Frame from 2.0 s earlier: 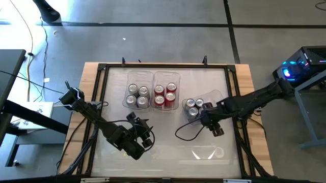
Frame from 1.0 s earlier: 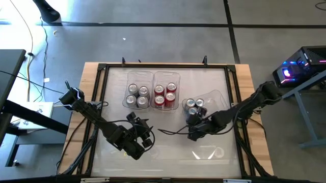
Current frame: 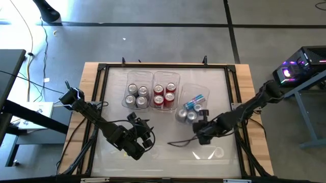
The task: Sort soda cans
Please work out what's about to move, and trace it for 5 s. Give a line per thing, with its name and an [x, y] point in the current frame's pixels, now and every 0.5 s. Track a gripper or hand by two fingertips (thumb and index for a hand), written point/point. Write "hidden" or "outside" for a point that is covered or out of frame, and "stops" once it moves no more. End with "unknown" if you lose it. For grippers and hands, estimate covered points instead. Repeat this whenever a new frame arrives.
clear plastic bin: [193, 104] [193, 105] [193, 100] [193, 94] stops
blue and silver can: [194, 102] [190, 100] [193, 99] [189, 91] [189, 90] [191, 91] [192, 91] stops
blue and silver can: [182, 115] [186, 119] [187, 114] [185, 106] stops
blue and silver can: [191, 117] [195, 119] [196, 114] [193, 106] stops
blue and silver can: [198, 109] [198, 110] [199, 105] [197, 98] stops
robot's left gripper: [150, 120]/[154, 127] [150, 120]/[154, 127] [150, 120]/[154, 127] [150, 120]/[154, 127] [150, 120]/[154, 127] [151, 120]/[155, 126] [178, 96]/[181, 103] [165, 78]/[169, 84] [153, 84]/[157, 89] [152, 96]/[156, 101] [152, 101]/[157, 106]
robot's right gripper: [196, 126]/[196, 126] [202, 126]/[202, 126] [203, 121]/[203, 120] [198, 112]/[198, 111] [199, 114]/[198, 112] [201, 114]/[200, 107] [205, 114]/[206, 108] [202, 92]/[205, 85] [194, 77]/[198, 73] [195, 84]/[199, 80] [195, 86]/[199, 83]

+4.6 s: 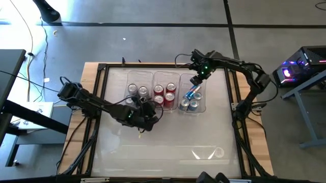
robot's left gripper: [152, 98]/[156, 103] [152, 101]/[157, 106] [153, 99]/[157, 105] [153, 99]/[157, 105] [153, 99]/[157, 104] [153, 99]/[157, 105] [153, 99]/[157, 105] [153, 100]/[157, 105] [153, 100]/[157, 105] [153, 100]/[157, 105] [147, 92]/[152, 97]
robot's right gripper: [197, 83]/[201, 80] [196, 86]/[200, 83] [197, 87]/[201, 84] [197, 88]/[201, 85] [192, 89]/[196, 87] [202, 84]/[206, 81] [197, 88]/[201, 86] [193, 89]/[196, 87] [189, 90]/[192, 87] [190, 83]/[193, 79] [193, 83]/[194, 82]

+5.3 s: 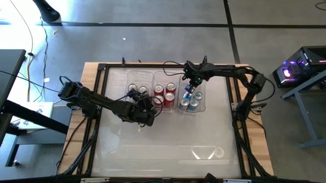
blue and silver can: [188, 94] [188, 96] [187, 97] [186, 98] [186, 99] [186, 99] [187, 99] [187, 98] [187, 98] [182, 97] [182, 98]
blue and silver can: [184, 104] [184, 108] stops
blue and silver can: [198, 97] [197, 101] [197, 101] [198, 102] [197, 103] [197, 103] [197, 103] [197, 103] [197, 103] [197, 103] [201, 105]
human hand: outside outside outside outside outside outside [207, 180]/[215, 175] [206, 180]/[214, 174] [211, 179]/[216, 175] [212, 180]/[218, 177] [207, 182]/[209, 179]
robot's left gripper: [147, 91]/[152, 96] [146, 90]/[151, 95] [140, 83]/[144, 87] [143, 88]/[148, 92] [147, 90]/[151, 95] stops
robot's right gripper: [193, 84]/[193, 84] [190, 89]/[190, 89] [190, 87]/[190, 87] [188, 93]/[185, 86] [189, 97]/[184, 91] [187, 92]/[182, 85] [193, 93]/[186, 88] [192, 95]/[186, 91] [192, 94]/[189, 91] [187, 89]/[187, 89] [187, 95]/[182, 91]

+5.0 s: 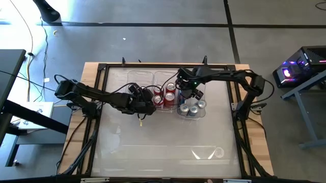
blue and silver can: [182, 98] [182, 98] [182, 98] [182, 98] [183, 98] [183, 99] [183, 99] [184, 97] [187, 90] [188, 93] [193, 117]
human hand: [207, 182]/[209, 179] [197, 181]/[205, 178] [197, 180]/[205, 176] [196, 180]/[204, 175] [198, 180]/[206, 175] [201, 181]/[206, 177] [203, 181]/[207, 178] outside outside outside outside
robot's left gripper: [148, 90]/[152, 95] [148, 90]/[152, 95] [148, 90]/[152, 95] [148, 90]/[152, 95] [148, 90]/[152, 95] [148, 90]/[152, 95] [148, 90]/[152, 95] [148, 90]/[152, 95] [149, 89]/[153, 94] [151, 90]/[156, 95] [169, 114]/[172, 121]
robot's right gripper: [187, 95]/[182, 91] [186, 96]/[180, 92] [188, 97]/[181, 92] [188, 95]/[181, 92] [189, 95]/[182, 92] [191, 96]/[183, 92] [190, 96]/[184, 92] [193, 91]/[187, 87] [197, 78]/[191, 74] [195, 85]/[191, 80] [198, 108]/[195, 109]

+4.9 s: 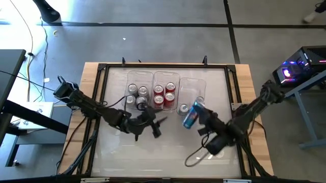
blue and silver can: [193, 115] [193, 123] [192, 122] [187, 124] [187, 125] [187, 124] [184, 133] [179, 132] [173, 128] [172, 127] [172, 126]
robot's left gripper: [163, 108]/[167, 115] [183, 122]/[183, 134] [189, 121]/[190, 132] [189, 122]/[190, 131] [189, 125]/[189, 132] [189, 124]/[189, 132] [187, 133]/[186, 142] [182, 128]/[182, 137] [174, 125]/[174, 135] stops
robot's right gripper: [196, 105]/[194, 104] [196, 114]/[193, 115] [194, 111]/[191, 112] [190, 114]/[187, 115] [190, 119]/[187, 118] [192, 120]/[188, 118] [198, 112]/[196, 110] [201, 123]/[204, 111] [192, 139]/[193, 124] [180, 131]/[179, 116] [171, 130]/[170, 115]

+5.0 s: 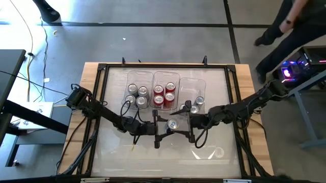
blue and silver can: [172, 126] [172, 125] [180, 110] [187, 95] [186, 90] [184, 94] [185, 94] [185, 94] [186, 95] [188, 100] [189, 103]
robot's left gripper: [174, 122]/[174, 133] [173, 122]/[174, 132] [174, 120]/[175, 131] [165, 112]/[170, 124] [163, 113]/[168, 125] stops
robot's right gripper: [171, 130]/[170, 115] [170, 130]/[169, 116] [170, 129]/[169, 119] [184, 95]/[187, 86] [183, 88]/[186, 81] [180, 95]/[181, 88] [181, 93]/[183, 86] [182, 93]/[184, 86] [182, 95]/[184, 87] [182, 96]/[184, 86] [181, 94]/[184, 84]

